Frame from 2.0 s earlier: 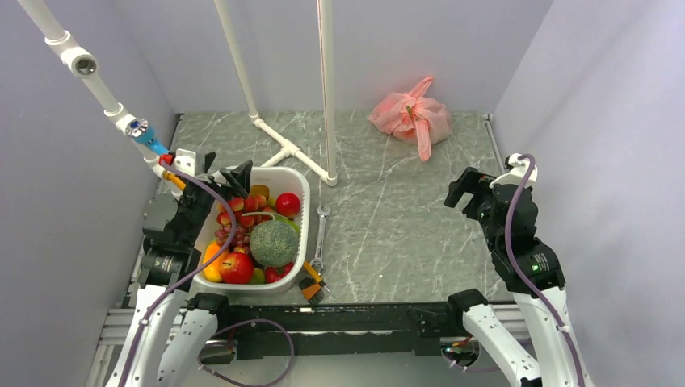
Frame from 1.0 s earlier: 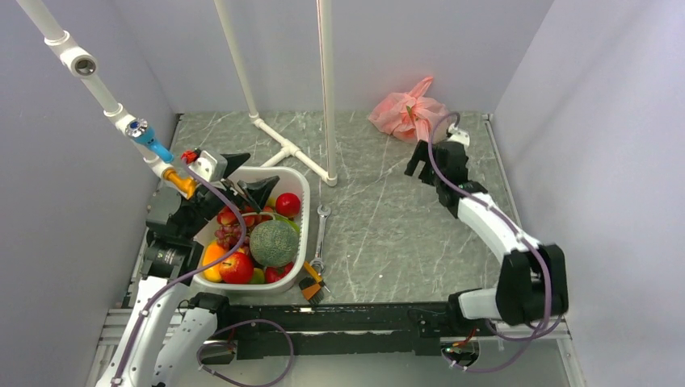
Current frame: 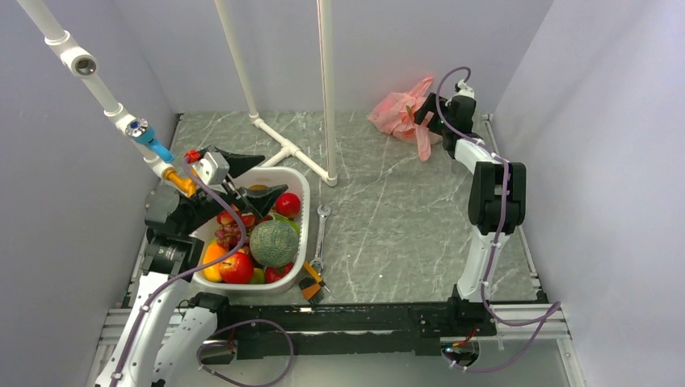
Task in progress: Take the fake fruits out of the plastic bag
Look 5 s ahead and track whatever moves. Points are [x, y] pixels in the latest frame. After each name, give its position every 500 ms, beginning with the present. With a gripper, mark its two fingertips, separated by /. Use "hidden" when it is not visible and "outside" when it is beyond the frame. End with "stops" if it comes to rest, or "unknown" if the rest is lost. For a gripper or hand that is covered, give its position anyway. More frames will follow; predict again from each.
pink plastic bag: [408, 118] [404, 123] [387, 157] [379, 198] [380, 232] [377, 242] [376, 243] [376, 240] [378, 239] [378, 233] [387, 228]
robot's left gripper: [264, 158]/[287, 185] [274, 157]/[293, 186] [292, 168]/[308, 199] [314, 179]/[329, 207] [350, 214]/[363, 243] [359, 206]/[370, 232] [369, 231]/[374, 241] [374, 231]/[374, 231] [374, 229]/[374, 229] [365, 214]/[365, 214] [355, 203]/[355, 203]
robot's right gripper: [415, 114]/[437, 124] [415, 117]/[421, 118] [397, 166]/[398, 166] [385, 215]/[385, 215] [392, 245]/[392, 245] [392, 253]/[393, 253] [392, 251]/[393, 251] [387, 238]/[408, 239] [387, 226]/[405, 227] [408, 226]/[408, 226] [430, 227]/[433, 228]

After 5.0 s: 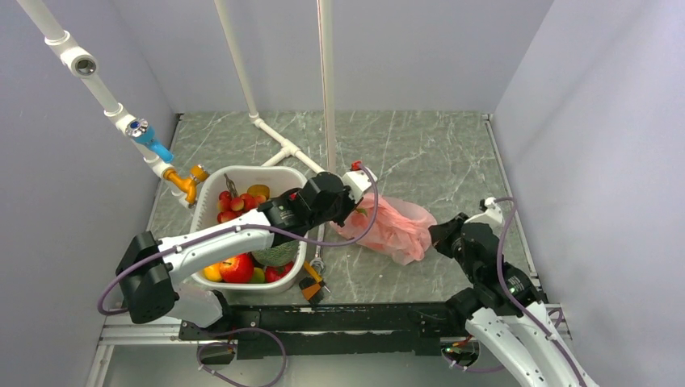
pink plastic bag: [387, 228] [384, 232] [384, 233] [385, 233] [386, 233] [378, 239] [376, 236] [377, 228] stops
robot's left gripper: [354, 202]/[354, 202] [361, 210]/[361, 210] [361, 211]/[361, 211] [360, 208]/[360, 208] [360, 206]/[361, 207] [361, 197]/[377, 225] [361, 210]/[361, 210] [347, 193]/[347, 193] [342, 188]/[342, 188] [344, 190]/[344, 190] [346, 194]/[346, 194]
robot's right gripper: [431, 227]/[433, 228] [391, 220]/[413, 215] [390, 226]/[406, 223] [407, 222]/[410, 222] [420, 223]/[421, 223] [395, 225]/[396, 225] [398, 221]/[398, 221] [414, 217]/[414, 217] [446, 227]/[453, 233] [410, 203]/[442, 208] [416, 208]/[447, 220]

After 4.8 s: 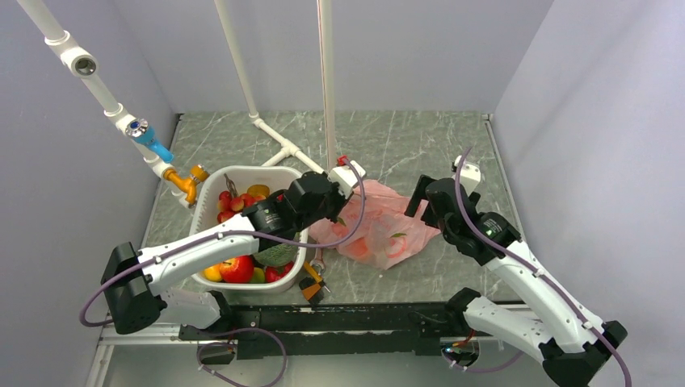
pink plastic bag: [375, 224] [374, 226] [375, 228] [374, 229] [374, 230] [375, 228] [375, 228] [374, 230] [376, 218] [384, 200] [385, 204]
dark purple fake grapes: hidden hidden hidden hidden [375, 228] hidden hidden hidden hidden hidden [397, 212]
robot's left gripper: [347, 194]/[347, 194] [347, 195]/[347, 195] [334, 206]/[351, 225] [331, 197]/[359, 215] [364, 190]/[389, 210] [383, 157]/[383, 157] [380, 150]/[399, 162] [368, 179]/[392, 198] [375, 180]/[376, 181] [390, 113]/[390, 113] [364, 167]/[364, 167]
robot's right gripper: [413, 202]/[446, 213] [426, 215]/[438, 222] [435, 219]/[435, 219] [424, 213]/[425, 213] [427, 215]/[430, 215] [441, 213]/[442, 213] [449, 199]/[455, 201] [416, 187]/[449, 194] [422, 188]/[426, 189] [469, 158]/[470, 158] [405, 218]/[408, 217]

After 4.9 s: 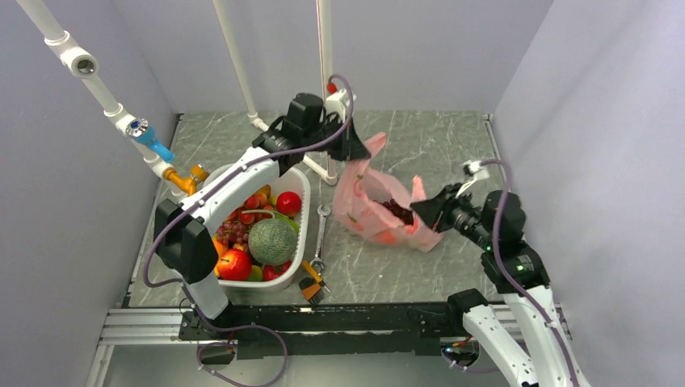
dark purple fake grapes: [397, 212] [392, 211] [388, 211] [386, 211] [386, 211] [387, 212] [390, 214] [388, 215] [379, 212] stops
robot's left gripper: [370, 154]/[370, 154] [350, 174]/[354, 175] [319, 186]/[338, 197] [333, 182]/[367, 196] [364, 178]/[370, 181] [358, 182]/[358, 182] [358, 194]/[358, 194] [337, 183]/[337, 183] [335, 170]/[335, 170] [336, 175]/[336, 175] [335, 177]/[335, 177]
robot's right gripper: [411, 204]/[414, 203] [394, 252]/[406, 239] [401, 224]/[417, 214] [399, 211]/[418, 202] [412, 216]/[438, 210] [400, 207]/[426, 195] [383, 206]/[409, 197] [429, 225]/[430, 224] [418, 246]/[420, 245] [387, 265]/[414, 250] [383, 202]/[417, 187]

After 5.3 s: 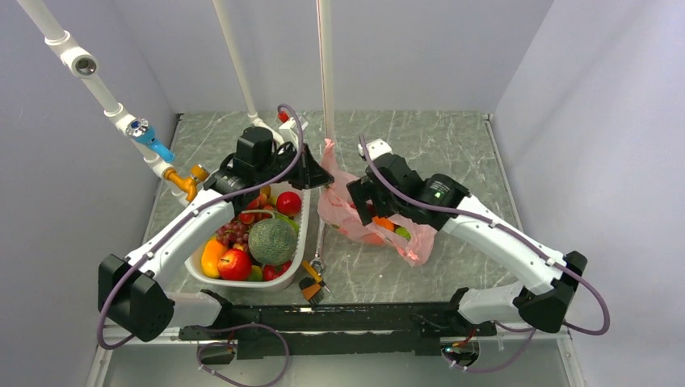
pink plastic bag: [376, 213] [374, 216] [374, 227] [378, 233] [382, 234] [379, 237] [374, 243] [370, 248] [376, 248] [380, 237] [383, 232]
fake orange: [382, 227] [380, 228] [375, 235] [373, 240] [371, 245] [367, 251] [365, 252] [362, 252] hidden [366, 239] [375, 239]
dark purple fake grapes: [377, 212] [378, 212] [382, 218] [387, 224] [393, 228] [394, 231] [391, 232] [390, 238] hidden [394, 245] [396, 238]
green fake fruit: [401, 235] [399, 236] [394, 249] [394, 255] [389, 257] [382, 261] [385, 260] [386, 263] [389, 257] stops
robot's left gripper: [332, 179]/[332, 179] [324, 185]/[329, 186] [310, 231]/[328, 241] [347, 244]/[365, 254] [346, 232]/[363, 238] [329, 244]/[350, 254] [352, 237]/[370, 251] [366, 234]/[387, 248] [355, 238]/[386, 251] [357, 223]/[365, 226] [391, 170]/[391, 170]
robot's right gripper: [362, 210]/[394, 194] [393, 210]/[394, 210] [391, 204]/[392, 204] [394, 205]/[394, 205] [405, 218]/[406, 218] [403, 204]/[403, 204] [377, 230]/[407, 221] [397, 262]/[430, 265] [402, 269]/[403, 269] [409, 258]/[409, 258] [427, 229]/[427, 229]

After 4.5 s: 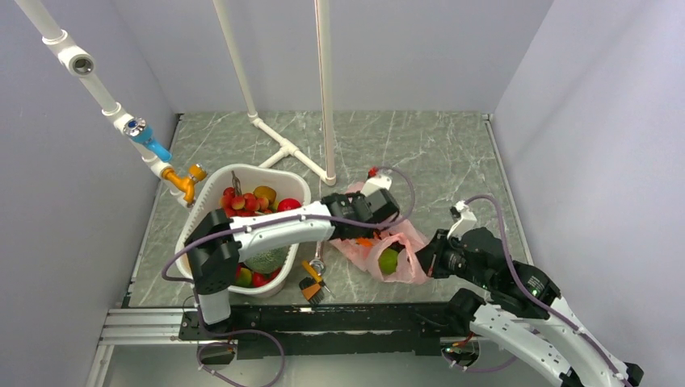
fake orange: [366, 238] [375, 239] [383, 239] [384, 239] [383, 239] [381, 239] [380, 240] [380, 242] hidden hidden hidden
dark purple fake grapes: [394, 245] [396, 238] [399, 231] [400, 230] [400, 230] hidden hidden hidden hidden hidden hidden
robot's left gripper: [358, 222]/[365, 225] [390, 170]/[390, 170] [332, 207]/[332, 207] [310, 199]/[334, 212] [315, 205]/[315, 205] [301, 179]/[301, 179] [302, 191]/[302, 191] [302, 190]/[302, 190] [297, 171]/[297, 171] [289, 170]/[289, 170] [267, 173]/[297, 186]
robot's right gripper: [409, 257]/[410, 257] [427, 229]/[427, 229] [414, 227]/[414, 227] [419, 233]/[420, 233] [415, 236]/[416, 236] [413, 238]/[429, 237] [367, 212]/[393, 200] [355, 235]/[361, 231] [363, 272]/[366, 269] [354, 305]/[362, 295] [350, 299]/[376, 277]

